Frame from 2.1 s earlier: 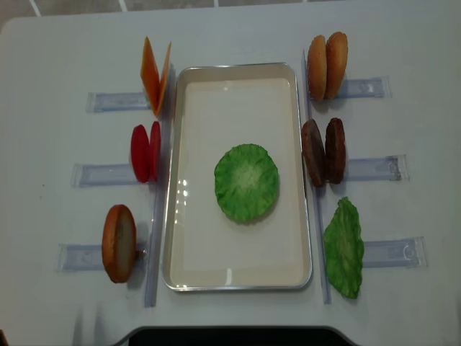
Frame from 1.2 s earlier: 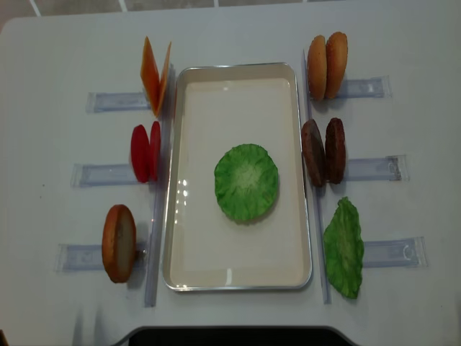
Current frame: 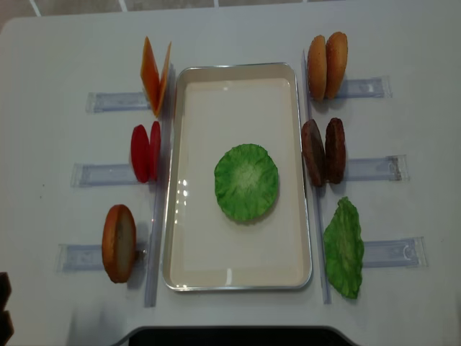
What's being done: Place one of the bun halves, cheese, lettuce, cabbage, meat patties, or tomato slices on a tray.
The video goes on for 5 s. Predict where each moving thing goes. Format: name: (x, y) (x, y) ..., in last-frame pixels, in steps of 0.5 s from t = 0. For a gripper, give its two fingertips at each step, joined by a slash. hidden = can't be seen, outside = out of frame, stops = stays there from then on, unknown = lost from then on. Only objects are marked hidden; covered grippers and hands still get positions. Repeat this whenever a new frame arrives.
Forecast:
red tomato slice: (155, 151) (155, 151) (155, 151) (155, 151) (155, 151) (155, 151) (155, 151) (155, 151) (156, 151) (161, 139) (190, 112)
robot's left gripper: outside outside/(27, 288) outside/(26, 217) (8, 135)/(43, 126) (92, 116)/(126, 108) (128, 128)/(162, 120) (139, 138)/(171, 131) (145, 142)/(174, 136) (159, 141)/(162, 140) (162, 140)/(166, 140) (170, 106)/(173, 105)

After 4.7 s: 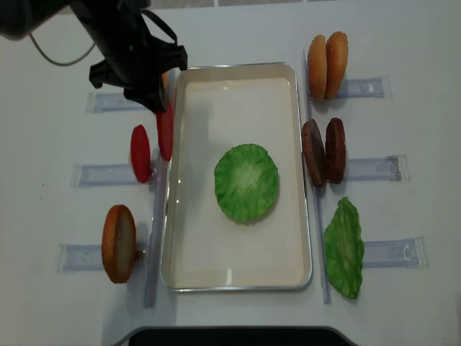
red tomato slice: (165, 130) (211, 98) (250, 109) (256, 146) (253, 157) (255, 158) (254, 162) (254, 163) (252, 170) (247, 177) (243, 181)
robot's left gripper: (164, 117)/(168, 116) (204, 90)/(207, 89) (270, 92)/(272, 91) (285, 127)/(288, 126) (267, 143)/(270, 143) (275, 142)/(277, 141) (272, 146)/(275, 145) (272, 148)/(275, 148) (272, 151)/(275, 151) (254, 172)/(277, 167) (217, 161)/(244, 158)

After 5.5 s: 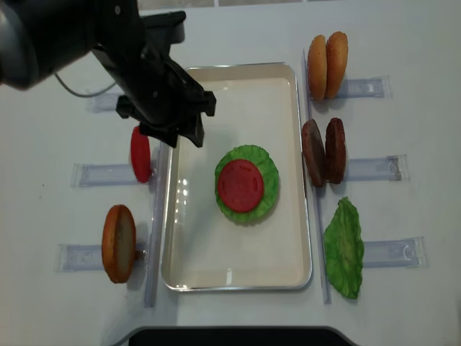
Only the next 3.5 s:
robot's left gripper: (191, 150)/(219, 148) (162, 97)/(193, 96) (80, 78)/(110, 73) (32, 115)/(65, 114) (2, 243)/(37, 240) (2, 277)/(37, 277) outside/(13, 273) outside/(25, 277)

